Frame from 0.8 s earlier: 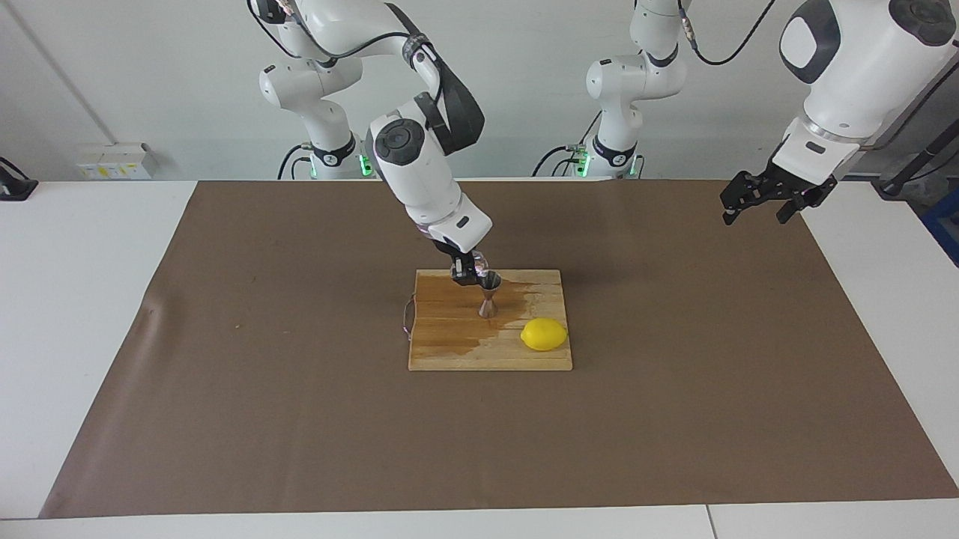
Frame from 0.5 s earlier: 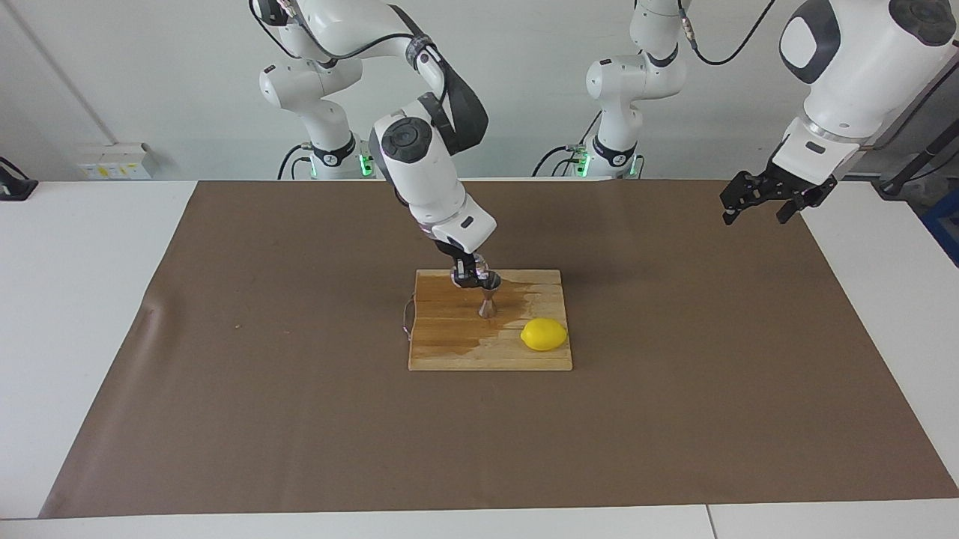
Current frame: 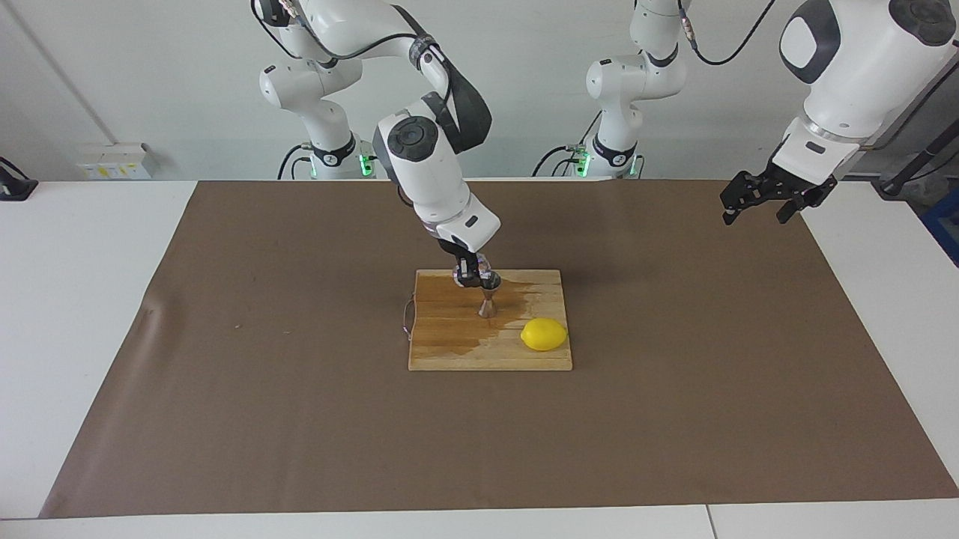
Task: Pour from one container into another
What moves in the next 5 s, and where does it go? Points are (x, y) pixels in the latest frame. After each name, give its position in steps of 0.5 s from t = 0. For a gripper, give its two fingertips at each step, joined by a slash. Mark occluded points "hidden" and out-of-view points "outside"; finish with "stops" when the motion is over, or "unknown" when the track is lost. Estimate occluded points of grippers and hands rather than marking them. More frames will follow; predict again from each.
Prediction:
small clear glass: (479, 269) (478, 271) (477, 272) (476, 273) (475, 274) (474, 273) (464, 269) (313, 308) (238, 321) (215, 325) (221, 326)
robot's right gripper: (478, 286)/(477, 266) (479, 288)/(478, 268) (478, 289)/(477, 269) (475, 290)/(474, 270) (478, 290)/(477, 270) (474, 287)/(475, 266) (415, 300)/(417, 277) (321, 326)/(324, 303) (235, 339)/(247, 318) (214, 342)/(227, 322) (240, 343)/(252, 323)

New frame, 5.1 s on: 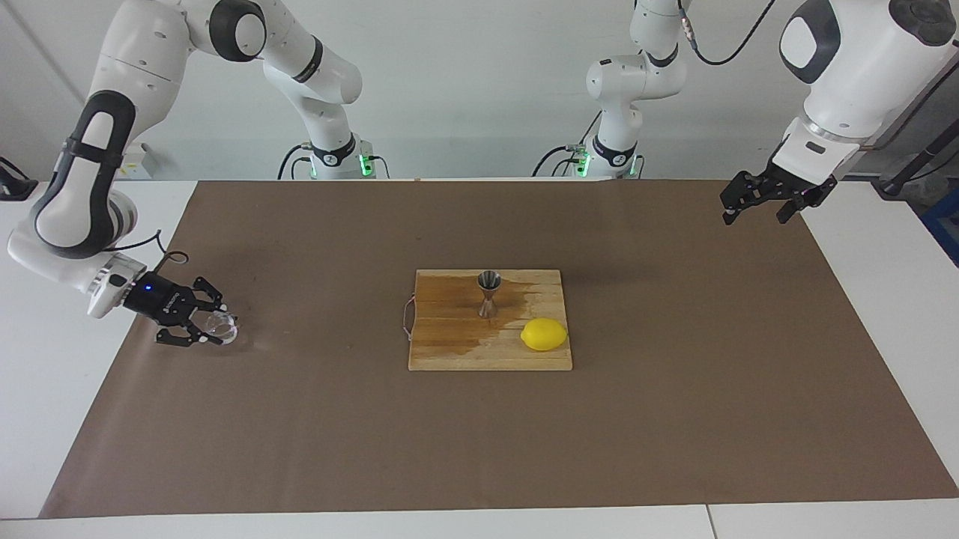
small clear glass: (222, 326) (270, 325) (274, 332) stops
robot's right gripper: (246, 344)/(257, 324) (276, 341)/(284, 321) (273, 343)/(287, 307) (251, 337)/(271, 297) (230, 328)/(264, 288) (203, 324)/(255, 301) (203, 276)/(255, 278) (176, 201)/(227, 205) (182, 199)/(233, 202) (167, 187)/(225, 191) (167, 195)/(225, 199)

